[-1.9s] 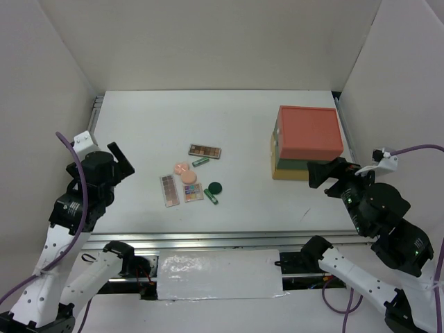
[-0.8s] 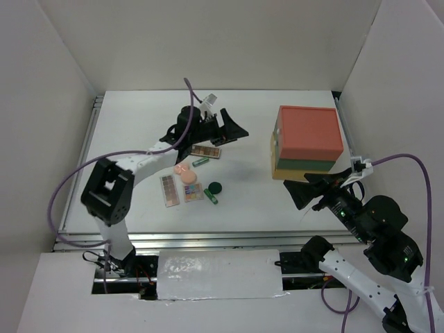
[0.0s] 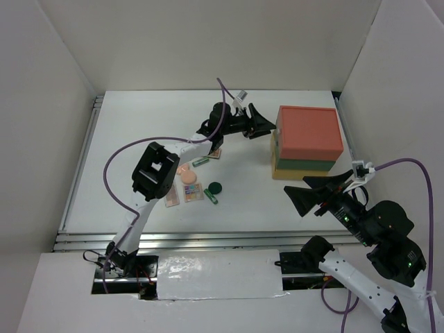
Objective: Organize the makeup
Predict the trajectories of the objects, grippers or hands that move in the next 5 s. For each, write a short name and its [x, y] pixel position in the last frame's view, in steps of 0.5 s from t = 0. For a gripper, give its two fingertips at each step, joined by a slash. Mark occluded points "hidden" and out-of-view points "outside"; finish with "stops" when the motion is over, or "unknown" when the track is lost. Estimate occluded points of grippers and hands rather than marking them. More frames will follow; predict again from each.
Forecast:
red drawer: [303, 134] [305, 134] [305, 134] [301, 135] [286, 135] [274, 136] stops
robot's left gripper: [270, 131]/[276, 126] [278, 132]/[282, 127] [280, 131]/[282, 128] [275, 133]/[277, 131] [253, 132]/[255, 130] [243, 135]/[244, 134] [240, 131]/[245, 125] [178, 128]/[196, 117] [147, 175]/[169, 165] [190, 191]/[212, 186] [202, 189]/[217, 185]
robot's right gripper: [286, 186]/[304, 177] [286, 186]/[304, 177] [286, 186]/[304, 177] [286, 186]/[304, 177] [284, 186]/[302, 176] [280, 186]/[298, 177] [280, 186]/[298, 177] [270, 181]/[288, 173] [241, 169]/[259, 163] [255, 164]/[277, 162] [267, 168]/[289, 166]

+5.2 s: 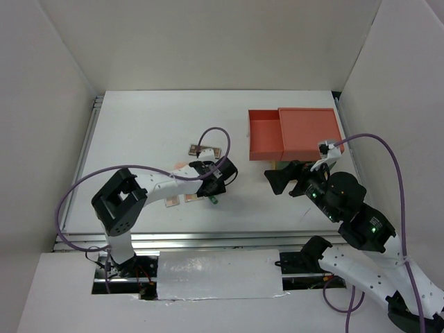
green lip balm tube: [211, 196] [207, 198] [217, 172] [248, 125] [267, 123] [260, 139] [252, 137] stops
green lip balm tube: hidden [201, 162] hidden [201, 162] [201, 162] [201, 162] [201, 162] [201, 162] [201, 162] [200, 165] [210, 154]
robot's left gripper: [203, 192]/[218, 189] [204, 198]/[211, 196] [203, 179]/[210, 178] [258, 115]/[265, 116] [264, 118]/[271, 119] [257, 122]/[280, 124] [182, 114]/[204, 103] [189, 147]/[212, 149] [194, 153]/[209, 157] [198, 160]/[207, 162] [204, 166]/[210, 168]
robot's right gripper: [267, 171]/[288, 168] [267, 172]/[289, 169] [270, 172]/[292, 170] [309, 163]/[330, 164] [319, 170]/[340, 170] [313, 171]/[334, 171] [301, 171]/[323, 171] [282, 177]/[304, 173] [275, 180]/[295, 173] stops

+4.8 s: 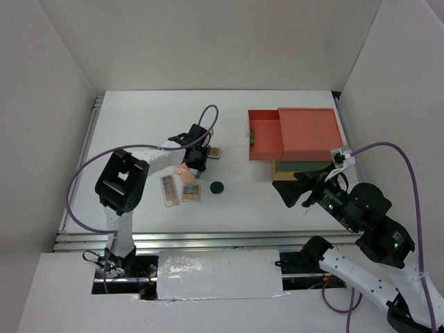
red drawer: [276, 135] [276, 135] [276, 135] [276, 135] [277, 135] [286, 135] [295, 135] [301, 135] stops
green lip balm tube: [252, 137] [252, 137] [252, 137] [252, 137] [253, 137] [270, 139] [277, 138] hidden hidden hidden hidden
green lip balm tube: [200, 170] [226, 129] [254, 122] [280, 139] hidden hidden hidden hidden hidden hidden hidden
robot's left gripper: [199, 168]/[205, 169] [223, 124]/[229, 125] [253, 119]/[260, 120] [236, 113]/[252, 112] [239, 135]/[242, 135] [254, 135]/[258, 135] [263, 136]/[268, 136] [271, 133]/[277, 133] [262, 139]/[277, 139] [263, 139]/[274, 136] [270, 147]/[277, 143]

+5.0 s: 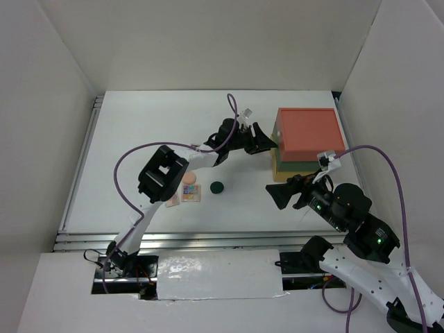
green drawer: [300, 146] [300, 146] [300, 146] [300, 146] [297, 147] [293, 147] [284, 147] [279, 145] stops
robot's left gripper: [270, 148]/[277, 144] [273, 145]/[278, 141] [274, 144]/[277, 141] [274, 146]/[277, 142] [273, 146]/[275, 144] [266, 144]/[268, 142] [257, 144]/[259, 142] [248, 141]/[250, 139] [231, 146]/[244, 139] [206, 172]/[227, 173] [204, 184]/[220, 186]

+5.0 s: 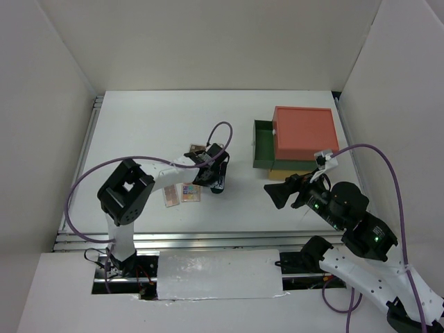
dark green round puff: [217, 187] [219, 187] [239, 144] [251, 148] [259, 152] stops
peach round puff: hidden hidden [189, 177] [189, 177] [189, 177] [189, 177] [189, 177] [189, 177] [190, 177] [212, 161] [249, 136]
robot's left gripper: [203, 184]/[220, 186] [216, 185]/[219, 186] [237, 141]/[241, 142] [258, 133]/[264, 133] [254, 133]/[272, 134] [182, 137]/[204, 127] [170, 169]/[189, 161] [179, 179]/[195, 173] [186, 177]/[191, 175] [203, 168]/[205, 168] [250, 129]/[254, 128]

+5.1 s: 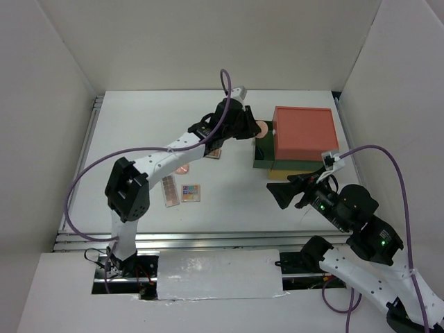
green drawer: [278, 145] [278, 145] [278, 145] [278, 145] [278, 145] [278, 145] [278, 145] [278, 145] [280, 145] [289, 145] [298, 144]
dark green round puff: [259, 152] [259, 152] [259, 152] [259, 152] [259, 152] [259, 152] [259, 152] [259, 152] [261, 152] [268, 153] hidden
peach round puff: [260, 129] [268, 155] [269, 160] [269, 160] [269, 160] [269, 160] [269, 160] [269, 160] [271, 160] [278, 160] hidden
glossy peach puff with ribbon: [181, 168] [181, 168] [181, 168] [181, 168] [182, 167] [194, 156] [249, 127] [256, 132] [263, 137] [270, 137] hidden
robot's left gripper: [255, 129]/[261, 129] [250, 139]/[270, 138] [176, 137]/[197, 126] [164, 168]/[182, 159] [173, 169]/[185, 163] [187, 158]/[192, 156] [246, 118]/[256, 117] [250, 135]/[263, 135] [246, 133]/[248, 133] [261, 140]/[266, 141] [269, 142]/[275, 142]

